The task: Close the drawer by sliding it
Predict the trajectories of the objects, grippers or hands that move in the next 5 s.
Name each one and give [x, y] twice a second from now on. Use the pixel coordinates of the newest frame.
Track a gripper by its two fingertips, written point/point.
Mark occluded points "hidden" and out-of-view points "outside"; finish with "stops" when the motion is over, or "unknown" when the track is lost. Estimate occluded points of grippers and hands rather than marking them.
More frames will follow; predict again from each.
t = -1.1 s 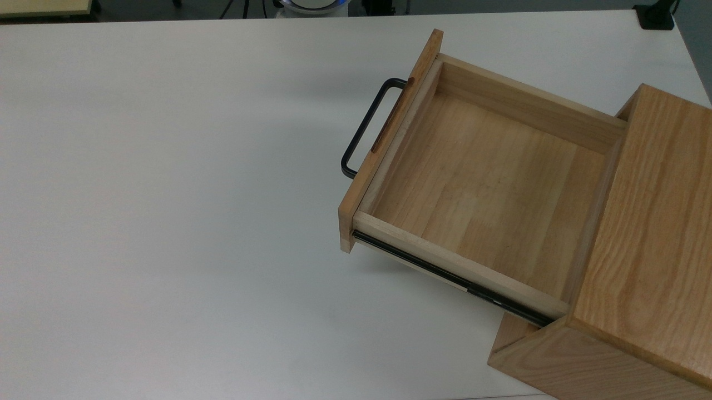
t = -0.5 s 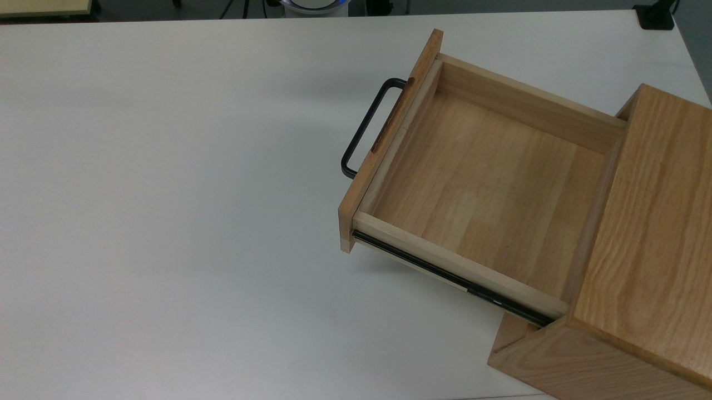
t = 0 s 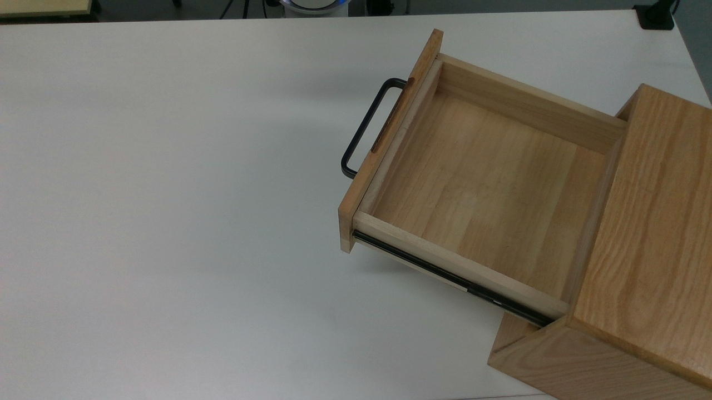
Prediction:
wooden drawer with black handle: [487, 178] [487, 178] [487, 178] [487, 178] [487, 178] [503, 184] [534, 197] [579, 215] [644, 243] [673, 255] [696, 264]
gripper: outside/[280, 0] outside [200, 43]/[221, 32] [270, 91]/[270, 91] [337, 153]/[337, 153] [370, 148]/[370, 148] [404, 142]/[404, 141] [444, 152]/[444, 152] [499, 184]/[499, 184] [527, 209]/[527, 208] [553, 204]/[553, 204]

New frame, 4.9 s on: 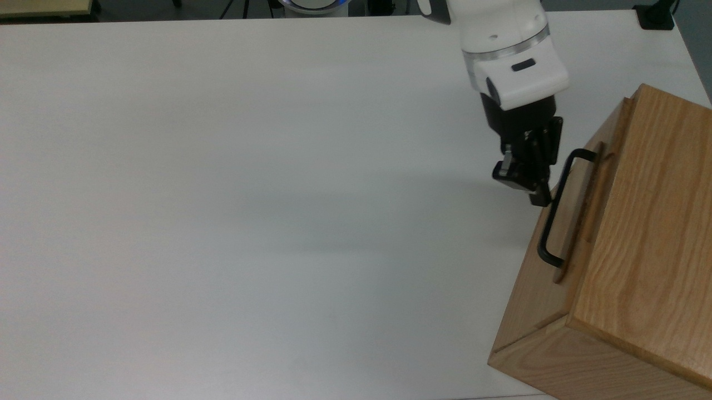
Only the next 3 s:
gripper: [543, 206]/[543, 206] [584, 197]/[585, 196] [438, 122]/[438, 122] [302, 35]/[302, 35] outside [224, 3]/outside outside

